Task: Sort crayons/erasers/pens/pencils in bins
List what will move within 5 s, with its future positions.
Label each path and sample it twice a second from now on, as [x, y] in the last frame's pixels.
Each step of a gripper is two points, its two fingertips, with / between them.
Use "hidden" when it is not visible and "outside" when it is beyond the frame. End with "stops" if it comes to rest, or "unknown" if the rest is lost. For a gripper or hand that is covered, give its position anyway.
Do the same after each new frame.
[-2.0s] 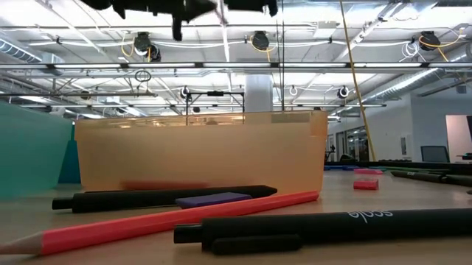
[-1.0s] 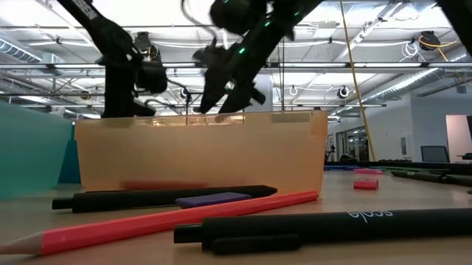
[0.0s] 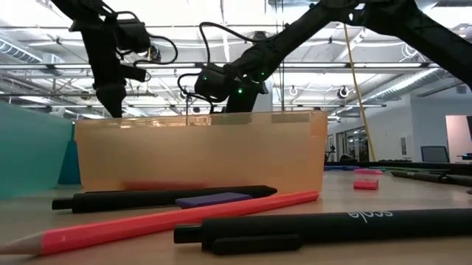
pink pen: hidden hidden hidden hidden hidden hidden hidden [232, 110] [236, 63] [245, 13] [249, 2]
robot's left gripper: [119, 116]/[120, 121] [121, 112]/[122, 117] [122, 112]/[122, 117] [119, 113]/[120, 118] [108, 116]/[109, 121] [111, 116]/[111, 120] [118, 116]/[120, 119] [165, 89]/[171, 84] [192, 54]/[197, 45] [220, 22]/outside outside
robot's right gripper: [217, 169]/[223, 170] [221, 174]/[221, 174] [274, 151]/[274, 151] [226, 144]/[235, 144] [210, 153]/[225, 155] [228, 172]/[243, 174] [258, 190]/[260, 188] [251, 146]/[251, 146] [250, 61]/[251, 62] [247, 4]/[248, 5] outside

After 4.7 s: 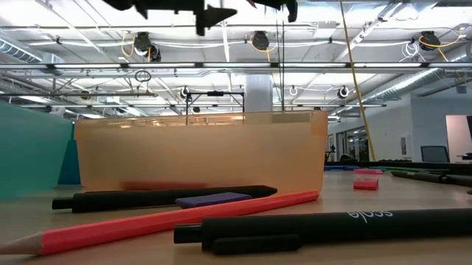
pink pen: [249, 1] [249, 2] [248, 2] [176, 66] hidden hidden hidden hidden hidden hidden hidden
robot's left gripper: [237, 9]/outside outside outside [166, 79]/[166, 79] [109, 146]/[108, 147] [120, 126]/[115, 130] [132, 90]/[138, 89] [132, 85]/[142, 82] [161, 31]/[170, 20] [165, 21]/[171, 6] [212, 23]/[218, 8]
robot's right gripper: outside outside [245, 1]/[248, 5] [261, 42]/[268, 50] [267, 52]/[274, 59] [271, 80]/[278, 85] [274, 141]/[274, 141] [282, 172]/[281, 171] [281, 172]/[281, 172] [260, 103]/[260, 103] [248, 21]/[248, 21]

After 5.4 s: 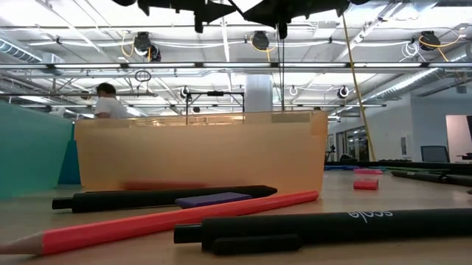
black pen: [236, 7] [218, 11] hidden hidden hidden hidden hidden hidden hidden hidden hidden
black pen: [419, 176] [419, 176] [419, 176] [419, 176] [419, 176] [419, 176] [419, 176] [419, 176] [420, 177] [422, 177] [386, 150]
robot's left gripper: [236, 7]/outside [236, 8]/[236, 7] [153, 89]/[153, 89] [110, 147]/[110, 147] [122, 145]/[120, 147] [132, 85]/[134, 84] [131, 73]/[133, 72] [136, 80]/[138, 79] [136, 81]/[138, 80] [130, 85]/[132, 84] [143, 54]/[145, 51]
robot's right gripper: [245, 16]/[245, 17] [245, 18]/[246, 21] [264, 61]/[267, 68] [280, 79]/[283, 83] [281, 80]/[285, 84] [309, 125]/[312, 128] [334, 110]/[336, 112] [408, 126]/[425, 120] [426, 172]/[449, 169] [434, 179]/[442, 178] [407, 165]/[409, 165]

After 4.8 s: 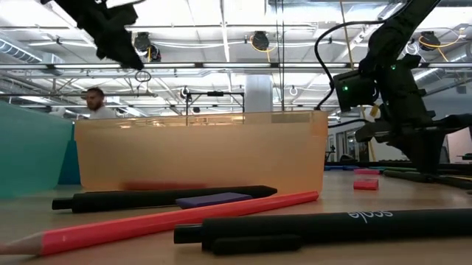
black pen: [422, 177] [332, 110] [303, 80] [274, 49] [241, 31] [209, 53] hidden hidden hidden hidden hidden
robot's left gripper: [142, 69]/[144, 67] [153, 48]/[156, 44] [212, 46]/[215, 32] [252, 40]/[254, 21] [255, 31]/[255, 30] [154, 83]/[154, 83] [104, 142]/[103, 143] [116, 143]/[113, 151] [124, 115]/[124, 124] [123, 89]/[127, 93] [141, 83]/[147, 79]
robot's right gripper: [434, 179]/[435, 179] [318, 102]/[319, 103] [259, 27]/[259, 28] [253, 15]/[253, 16] [253, 15]/[254, 17] [269, 40]/[273, 53] [283, 53]/[287, 65] [349, 96]/[361, 105] [449, 124]/outside outside outside

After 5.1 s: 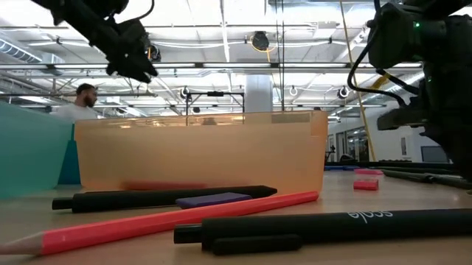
yellow pencil: hidden hidden [275, 19] [274, 19] [265, 18] [157, 90] hidden hidden hidden hidden hidden
robot's left gripper: [151, 81]/[157, 75] [191, 83]/[195, 72] [251, 42]/[251, 18] [282, 23]/[282, 6] [273, 20]/[273, 18] [156, 96]/[156, 96] [108, 152]/[107, 152] [108, 149]/[103, 154] [113, 127]/[113, 130] [113, 121]/[113, 122] [109, 121]/[107, 122]
robot's right gripper: [470, 187]/outside [375, 107]/[376, 108] [274, 12]/[274, 13] [271, 5]/[272, 6] [271, 4]/[272, 8] [278, 32]/[284, 44] [341, 97]/[353, 101] [375, 139]/[388, 136] [366, 159]/[376, 156] [375, 161]/[382, 158] [394, 168]/[397, 165]

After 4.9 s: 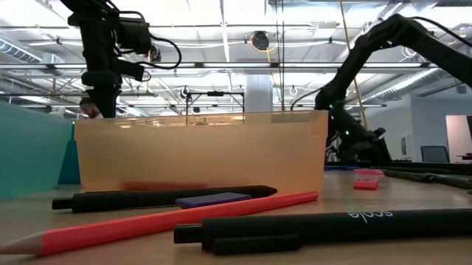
black pen: [372, 164] [372, 164] [364, 155] [343, 138] [288, 85] [237, 30] [231, 22] [230, 23] hidden hidden hidden
robot's left gripper: [113, 121]/[111, 122] [99, 121]/[96, 122] [107, 94]/[111, 90] [118, 85]/[125, 80] [156, 65]/[160, 52] [224, 38]/[225, 15] [236, 29]/[236, 24] [197, 55]/[197, 55] [104, 129]/[104, 129] [98, 159]/[96, 162] [104, 124]/[104, 130]
robot's right gripper: [393, 166]/[395, 163] [390, 173]/[391, 172] [370, 169]/[371, 169] [333, 130]/[334, 131] [269, 77]/[269, 78] [237, 7]/[237, 9] [236, 4]/[236, 6] [245, 3]/[247, 16] [278, 35]/[281, 45] [307, 36]/[305, 47] [412, 65]/[379, 77]

